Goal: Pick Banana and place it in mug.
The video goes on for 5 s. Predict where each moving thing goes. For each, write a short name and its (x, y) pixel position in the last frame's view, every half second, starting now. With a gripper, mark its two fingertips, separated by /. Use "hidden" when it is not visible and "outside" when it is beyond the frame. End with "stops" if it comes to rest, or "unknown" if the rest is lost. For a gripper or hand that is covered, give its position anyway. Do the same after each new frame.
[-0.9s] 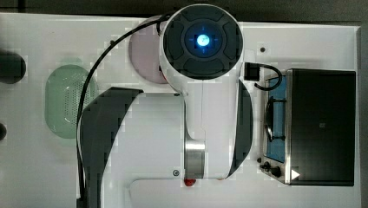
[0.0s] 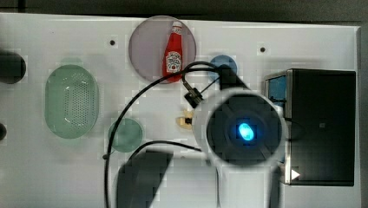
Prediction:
peeled yellow banana: (189, 121) (189, 121) (189, 121) hidden hidden hidden hidden (149, 122) hidden hidden hidden
gripper: (223, 134)/(198, 105) (206, 148)/(188, 128) (203, 127)/(183, 114) (196, 130)/(183, 122) (201, 126)/(193, 120) (207, 132)/(196, 125) (183, 123)/(170, 116) (126, 143)/(114, 135) (107, 146)/(99, 139) (129, 148)/(117, 135) (124, 142)/(106, 123)

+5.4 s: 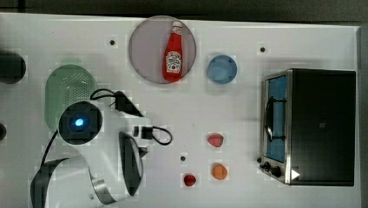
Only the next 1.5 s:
gripper: (139, 145)/(121, 122) (185, 131)/(166, 97) (239, 146)/(219, 108) (232, 154)/(208, 121)

